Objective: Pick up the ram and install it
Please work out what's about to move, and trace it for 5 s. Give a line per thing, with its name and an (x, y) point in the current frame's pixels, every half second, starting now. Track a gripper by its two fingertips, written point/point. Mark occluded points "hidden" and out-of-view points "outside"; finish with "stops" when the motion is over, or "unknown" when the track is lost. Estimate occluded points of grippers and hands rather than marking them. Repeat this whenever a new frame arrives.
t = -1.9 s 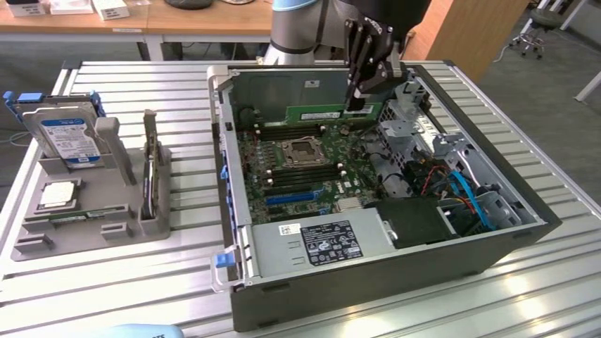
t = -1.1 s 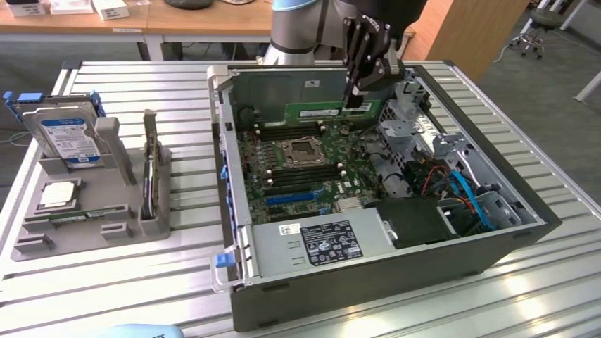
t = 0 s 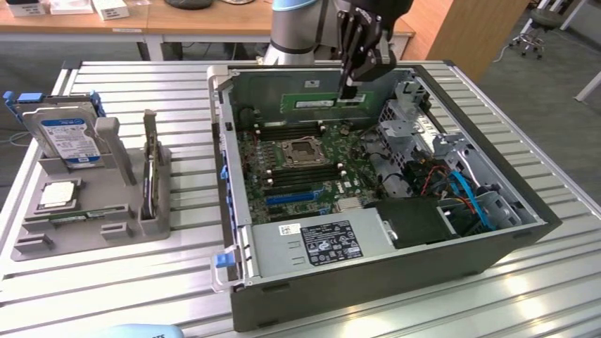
green RAM stick: (328, 101) (325, 97) (322, 94) (321, 91) (321, 91) (321, 92) (320, 93) (319, 97) (318, 101) (318, 104) (317, 108)
black robot gripper: (348, 99)/(347, 96) (345, 94)/(343, 91) (344, 91)/(342, 88) (342, 88)/(340, 85) (342, 88)/(340, 85) (341, 89)/(340, 86) (341, 90)/(339, 87) (340, 95)/(338, 92) (338, 98)/(337, 95) (337, 102)/(336, 99) (336, 105)/(334, 102)

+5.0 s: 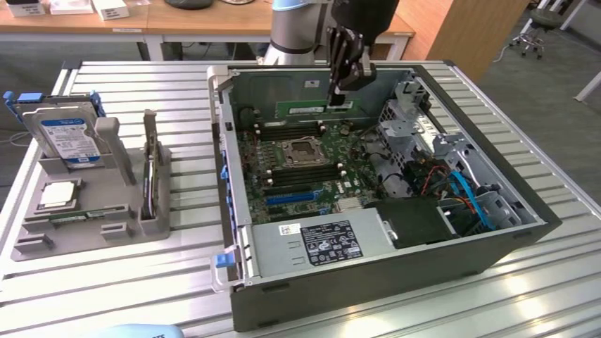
green RAM stick: (317, 108) (320, 109) (322, 109) (324, 110) (326, 111) (325, 113) (324, 116) (324, 118) stops
black robot gripper: (336, 105)/(334, 102) (338, 106)/(336, 103) (340, 107)/(338, 104) (342, 107)/(340, 105) (344, 108)/(342, 106) (343, 111)/(341, 108) (342, 113)/(340, 111) (342, 116)/(340, 113) stops

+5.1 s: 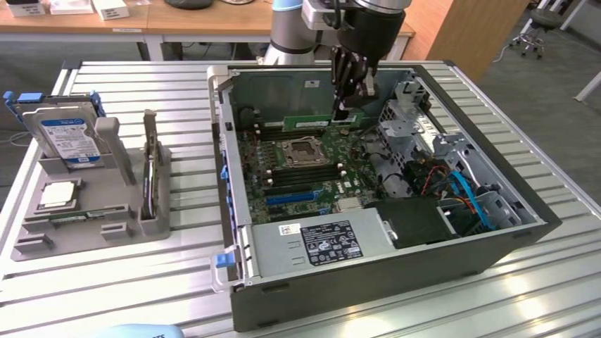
green RAM stick: (323, 122) (323, 122) (323, 122) (323, 123) (322, 126) (322, 128) (322, 131) (321, 133) (321, 136) (320, 139) (320, 142)
black robot gripper: (340, 120)/(338, 117) (340, 120)/(338, 117) (340, 120)/(338, 117) (340, 121)/(338, 118) (339, 124)/(337, 121) (338, 126)/(337, 124) (338, 129)/(336, 126) (337, 131)/(335, 129) (337, 134)/(335, 131) (336, 137)/(334, 134) (336, 140)/(334, 137)

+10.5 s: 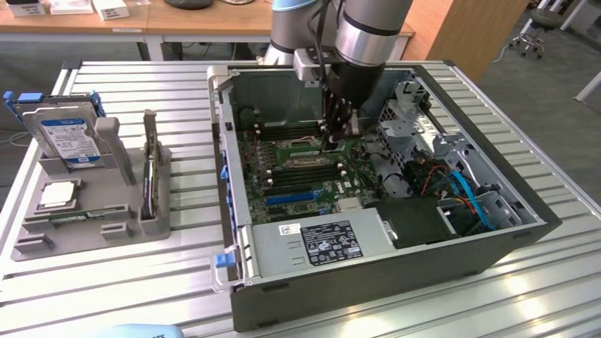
green RAM stick: (316, 152) (315, 154) (315, 155) (314, 156) (314, 158) (313, 158) (313, 159) (312, 160) stops
black robot gripper: (331, 150)/(329, 147) (330, 152)/(328, 149) (329, 153)/(327, 150) (328, 155)/(327, 152) (328, 156)/(326, 153) (327, 156)/(325, 154) (327, 157)/(325, 154) (327, 158)/(325, 155) stops

